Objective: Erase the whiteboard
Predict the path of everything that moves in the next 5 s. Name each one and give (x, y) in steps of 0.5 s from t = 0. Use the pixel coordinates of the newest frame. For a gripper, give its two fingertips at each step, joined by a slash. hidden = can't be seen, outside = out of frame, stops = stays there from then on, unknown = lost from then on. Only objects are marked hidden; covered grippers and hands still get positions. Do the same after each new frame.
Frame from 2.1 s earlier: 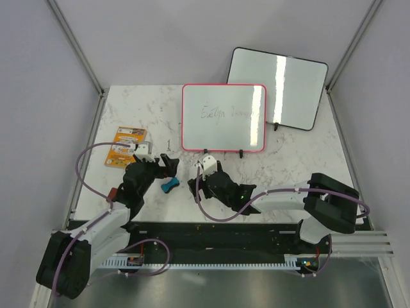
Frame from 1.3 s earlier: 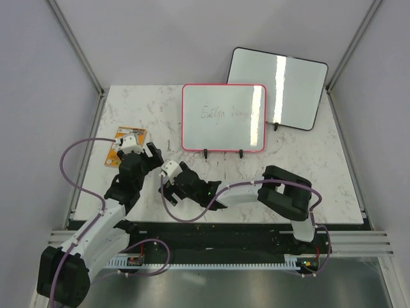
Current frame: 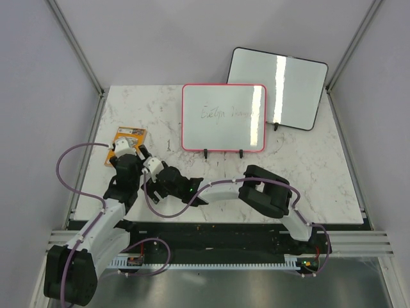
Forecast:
robot's right gripper: (147, 193)/(159, 177) (151, 198)/(162, 183) (163, 203)/(175, 187) (195, 200)/(209, 187) (216, 187)/(229, 181) (234, 191)/(234, 191) (223, 183)/(223, 183) (219, 180)/(236, 174) (213, 194)/(227, 187) (213, 191)/(223, 186) (218, 186)/(218, 186)

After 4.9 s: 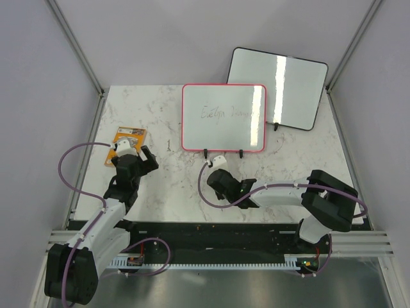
blue bone-shaped eraser: hidden hidden (229, 138) (229, 129) (229, 128) (229, 132) (229, 134) (227, 134) hidden hidden hidden
robot's left gripper: (133, 162)/(152, 155) (145, 153)/(163, 149) (176, 103)/(191, 103) (184, 95)/(195, 97) (178, 95)/(188, 98) (181, 92)/(186, 93) (192, 90)/(194, 92) (195, 97)/(195, 97) (192, 101)/(192, 101) stops
robot's right gripper: (218, 186)/(218, 186) (223, 171)/(223, 171) (231, 150)/(231, 150) (232, 129)/(232, 129) (231, 130)/(231, 130) (231, 132)/(231, 132) (231, 134)/(231, 134) (228, 134)/(229, 134) (224, 137)/(233, 135) (226, 137)/(233, 136) (228, 136)/(231, 135)

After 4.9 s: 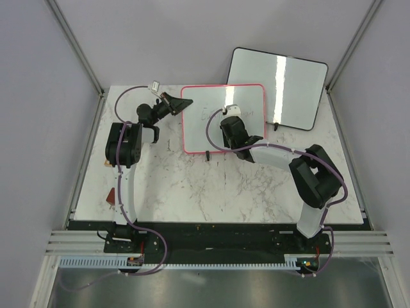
blue bone-shaped eraser: hidden hidden hidden hidden hidden (234, 107) hidden (206, 112) hidden hidden (204, 119)
robot's right gripper: (228, 136)/(231, 136) (229, 134)/(232, 133) (218, 122)/(221, 121) (199, 115)/(202, 114) (200, 115)/(203, 114) (235, 109)/(238, 109) (206, 113)/(209, 112) (199, 116)/(202, 115) (223, 116)/(226, 116) (202, 125)/(205, 124) (202, 123)/(205, 122)

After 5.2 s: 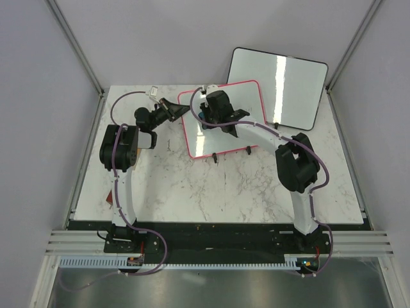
blue bone-shaped eraser: (204, 119) hidden hidden hidden hidden (238, 107) hidden (197, 114) (217, 119) (232, 118) (240, 120)
robot's left gripper: (191, 108)/(191, 108) (192, 108)/(192, 108) (192, 108)/(192, 108) (190, 108)/(190, 108) (191, 108)/(191, 108) (190, 108)/(190, 108) (189, 109)/(189, 109) (190, 110)/(190, 110) (190, 110)/(190, 110) (194, 114)/(195, 114) (195, 121)/(197, 121)
robot's right gripper: (207, 121)/(210, 120) (250, 111)/(253, 111) (257, 110)/(260, 110) (233, 108)/(236, 107) (238, 110)/(241, 110) (234, 113)/(237, 112) (193, 117)/(196, 116) (198, 118)/(201, 118) (219, 121)/(221, 121) (235, 121)/(237, 121) (242, 124)/(245, 124)

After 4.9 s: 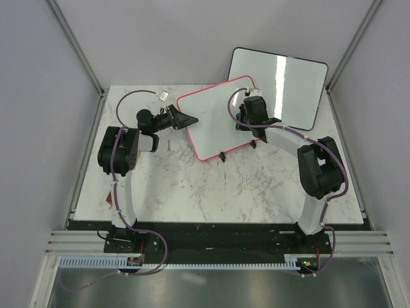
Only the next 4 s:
blue bone-shaped eraser: (240, 120) hidden hidden (250, 167) stops
robot's left gripper: (196, 119)/(198, 120) (179, 128)/(185, 129) (185, 129)/(199, 136) (228, 146)/(228, 146) (234, 155)/(234, 155) (231, 154)/(231, 154) (227, 153)/(227, 153) (220, 154)/(220, 154) (223, 149)/(237, 165)
robot's right gripper: (241, 123)/(244, 124) (242, 128)/(245, 128) (245, 159)/(248, 158) (241, 166)/(257, 165) (248, 163)/(266, 162) (256, 159)/(275, 160) (259, 155)/(278, 156) stops

